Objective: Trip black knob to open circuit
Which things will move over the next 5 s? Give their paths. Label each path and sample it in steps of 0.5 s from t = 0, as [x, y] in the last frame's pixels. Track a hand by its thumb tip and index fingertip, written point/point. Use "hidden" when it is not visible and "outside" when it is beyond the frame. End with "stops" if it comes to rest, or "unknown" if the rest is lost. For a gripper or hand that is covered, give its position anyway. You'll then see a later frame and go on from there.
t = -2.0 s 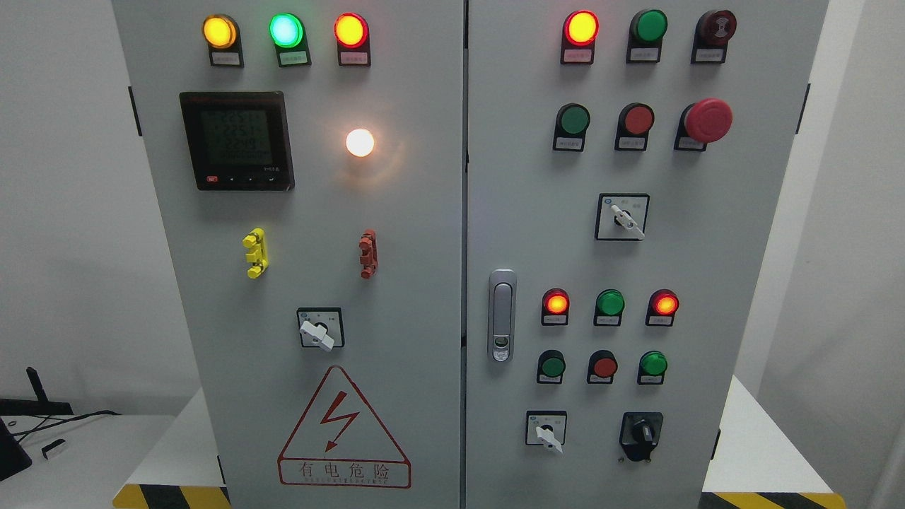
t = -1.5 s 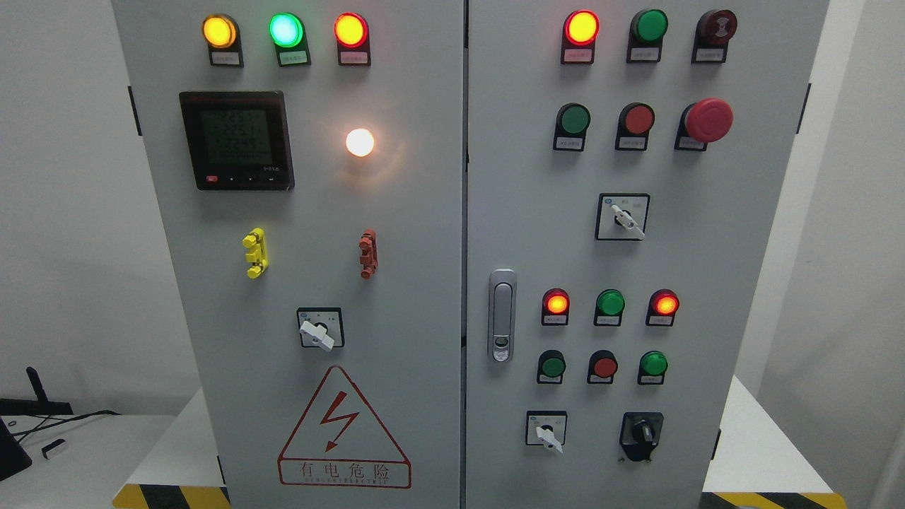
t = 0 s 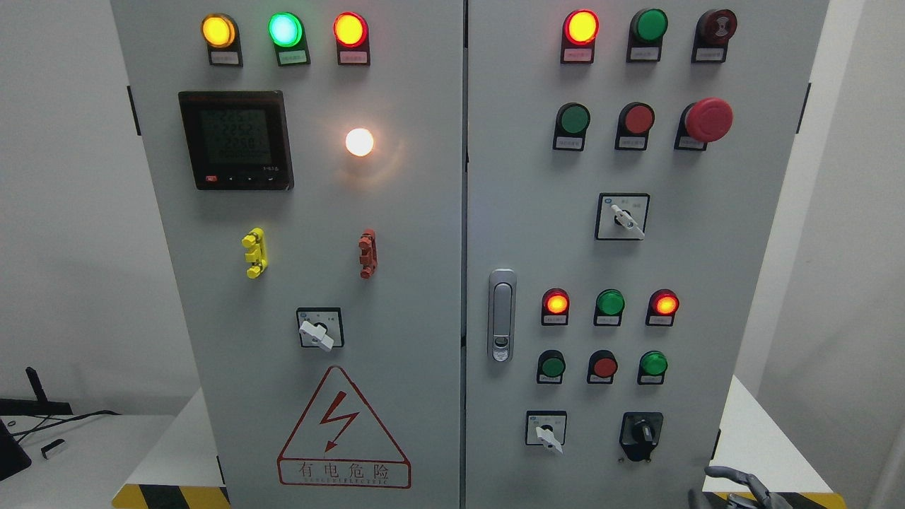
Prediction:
right robot hand: [692, 492]/[707, 471] [680, 476]/[694, 454] [668, 471]/[681, 451] [655, 472]/[666, 452] [646, 471]/[658, 451] [646, 468]/[657, 449] [643, 469]/[654, 448] [640, 471]/[653, 449] [638, 472]/[651, 450] [631, 472]/[644, 451] [624, 471]/[637, 451]

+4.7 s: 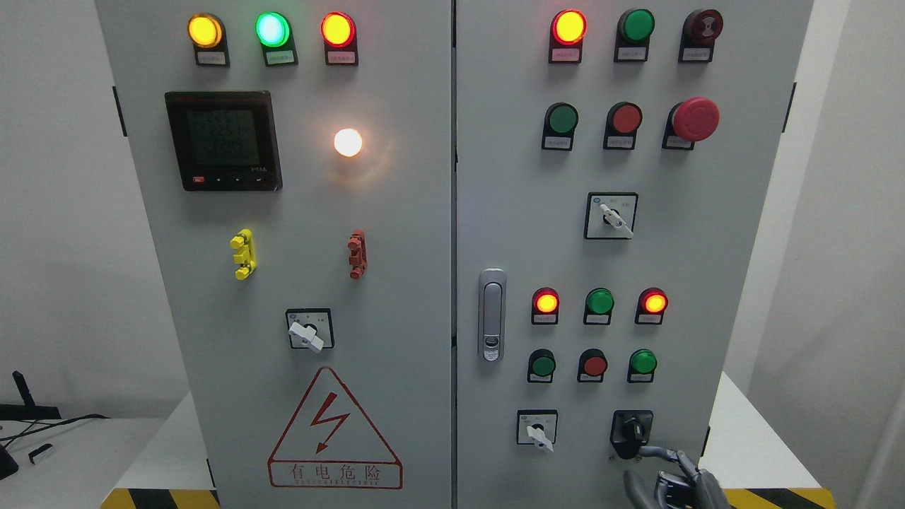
right robot hand: [628, 472]/[641, 451] [621, 471]/[635, 451] [615, 469]/[630, 451] [612, 468]/[628, 451] [612, 468]/[628, 451] [612, 468]/[628, 451] [615, 469]/[629, 451] [622, 469]/[636, 451] [629, 471]/[639, 452] [628, 475]/[638, 457] [648, 483]/[651, 467]

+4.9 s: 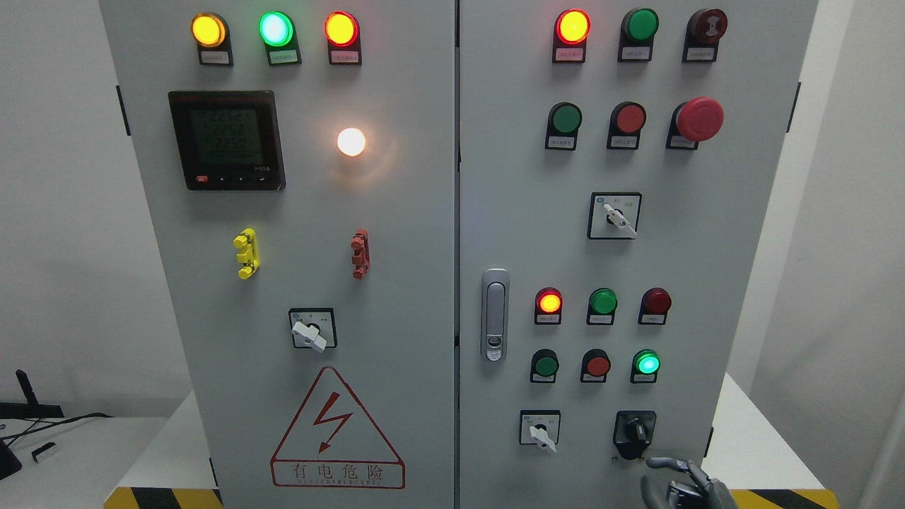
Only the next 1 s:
right robot hand: [645, 478]/[648, 462] [665, 508]/[669, 488] [687, 508]/[696, 496]

